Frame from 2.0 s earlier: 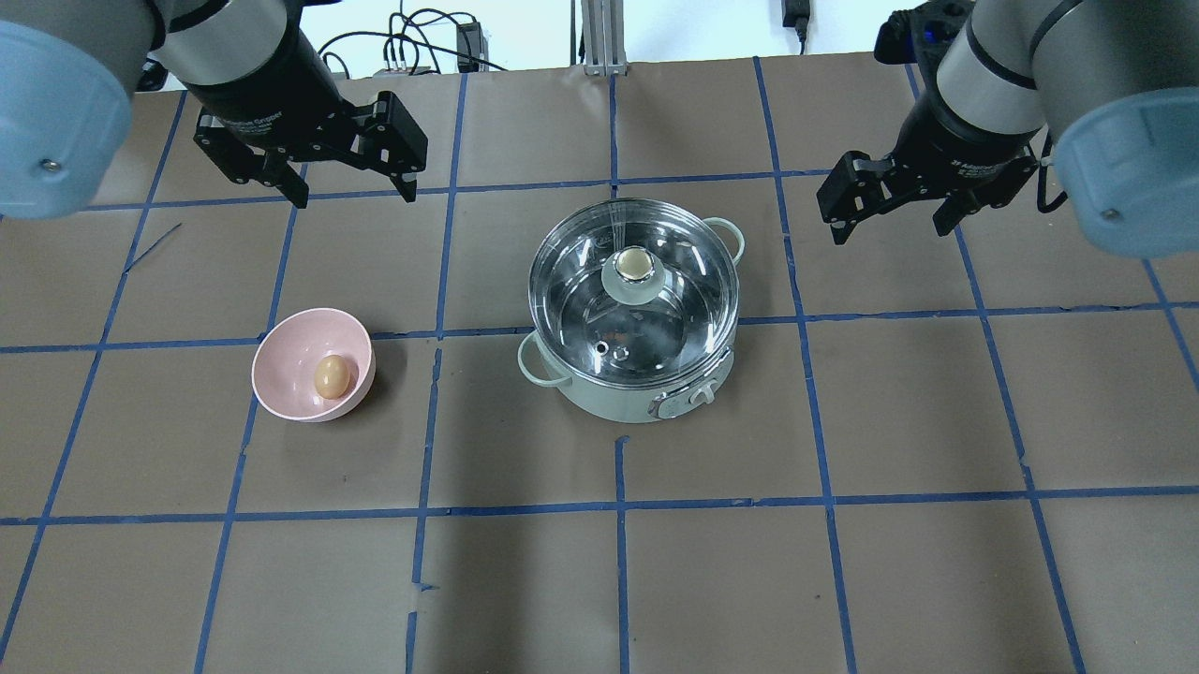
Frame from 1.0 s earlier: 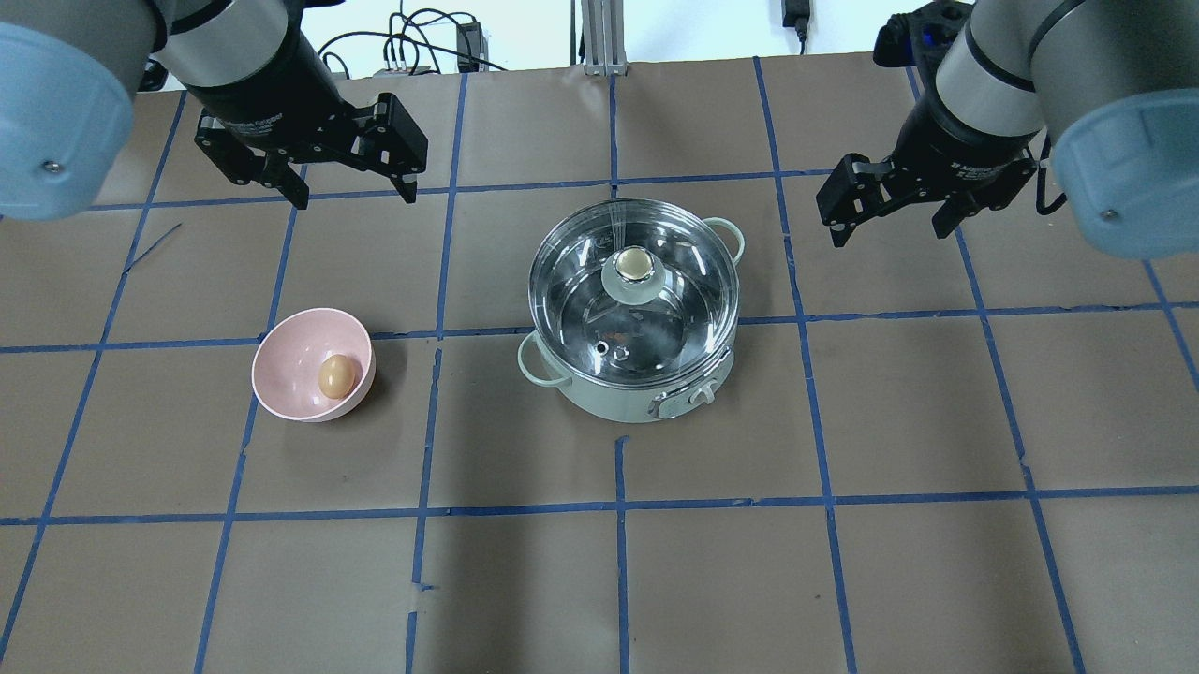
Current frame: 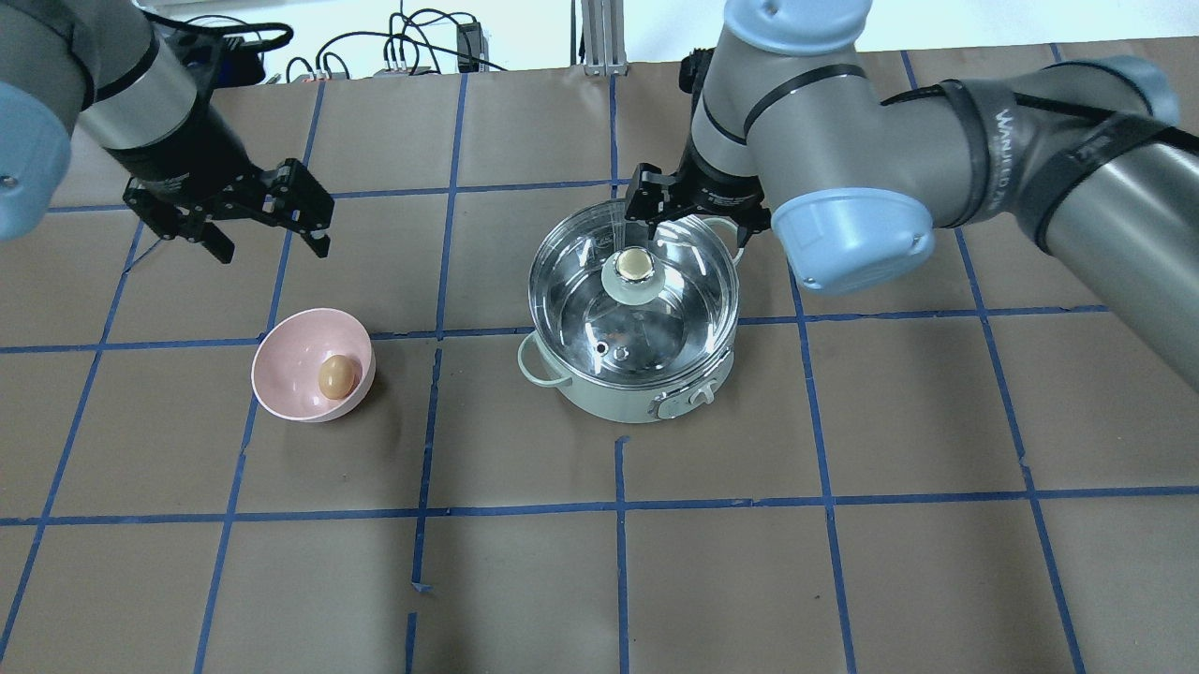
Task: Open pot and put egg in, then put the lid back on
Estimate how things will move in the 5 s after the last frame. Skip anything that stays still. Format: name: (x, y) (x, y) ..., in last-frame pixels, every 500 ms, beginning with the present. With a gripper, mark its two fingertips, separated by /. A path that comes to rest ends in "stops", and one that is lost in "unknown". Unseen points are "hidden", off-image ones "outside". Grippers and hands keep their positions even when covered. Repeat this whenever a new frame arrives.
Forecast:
glass pot lid: (633, 292) (633, 292) (633, 292) (641, 287) (710, 259) (797, 250) (909, 279) (917, 282) stops
robot's left gripper: (214, 280)/(296, 271) (230, 340)/(301, 334) (259, 363)/(325, 360) (258, 365)/(324, 362) (260, 368)/(325, 364) (269, 369)/(337, 364) (272, 367)/(340, 362) (268, 377)/(335, 373) (269, 381)/(335, 377) (269, 380)/(335, 377) (281, 379)/(346, 374)
robot's right gripper: (611, 227)/(687, 235) (588, 241)/(662, 252) (578, 256)/(649, 265) (598, 258)/(637, 261) (666, 224)/(707, 227) (811, 215)/(856, 214) (855, 233)/(901, 230) (859, 235)/(906, 231) stops

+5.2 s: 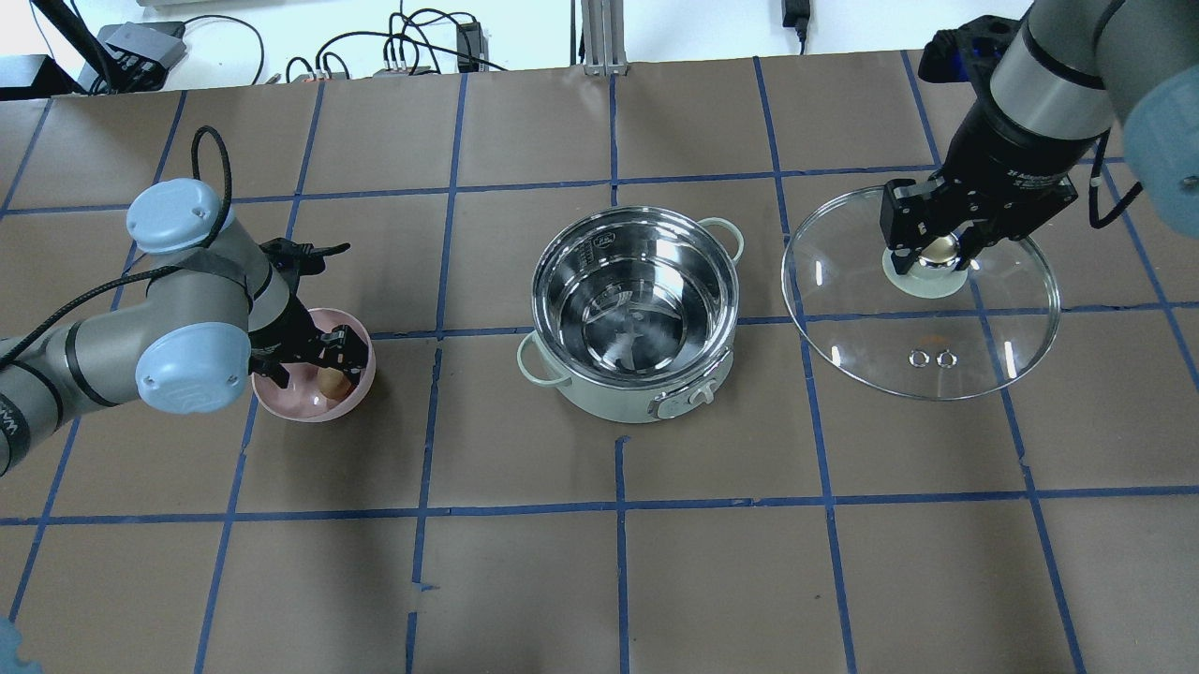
brown egg: (335, 376) (335, 376) (335, 376) (339, 378) (335, 378) (334, 374) (317, 335) (382, 283) (530, 262) (628, 301) (642, 318)
robot's left gripper: (284, 379)/(347, 373) (283, 382)/(345, 372) (295, 386)/(355, 374) (307, 386)/(361, 375) (322, 385)/(352, 379) (321, 384)/(351, 378) (302, 350)/(333, 343) (335, 282)/(371, 276) (510, 255)/(547, 255) (603, 299)/(637, 302) (607, 316)/(639, 321)

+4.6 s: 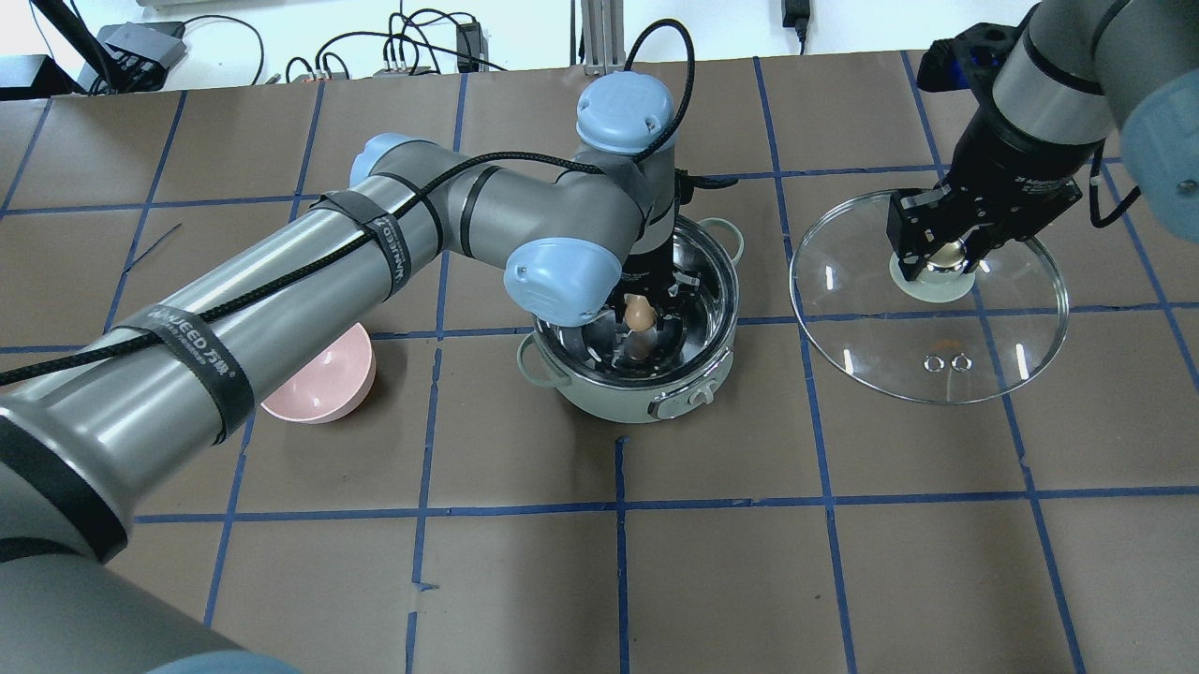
glass pot lid: (929, 296) (931, 296) (935, 294) (896, 283) (807, 270) (646, 282) (628, 293) stops
robot's left gripper: (606, 305)/(639, 309) (606, 315)/(640, 319) (580, 281)/(650, 291) (449, 246)/(534, 249) (314, 235)/(408, 232) (299, 223)/(392, 212) (298, 227)/(391, 217) (286, 228)/(380, 220) stops
robot's right gripper: (869, 249)/(914, 241) (869, 249)/(914, 241) (873, 248)/(918, 240) (837, 238)/(884, 235) (711, 234)/(756, 233) (601, 253)/(644, 254) (591, 264)/(633, 265) stops

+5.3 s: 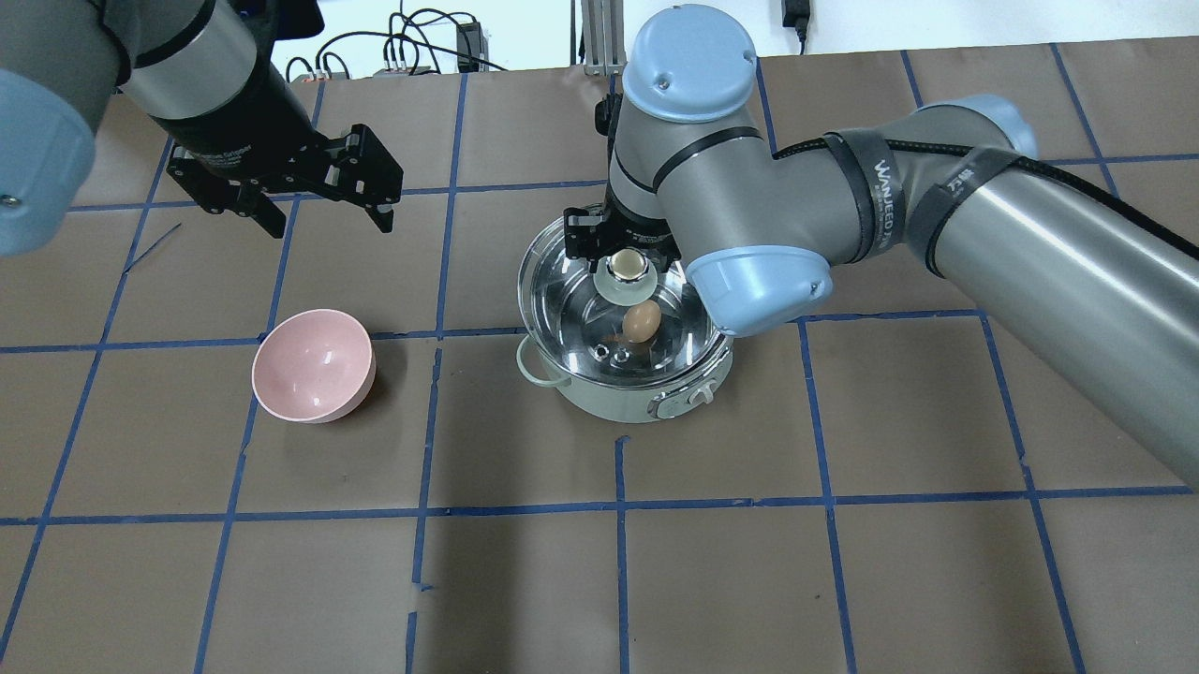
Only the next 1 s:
robot's right gripper: (580, 254)/(639, 252) (659, 212)/(727, 205) (761, 203)/(845, 193)

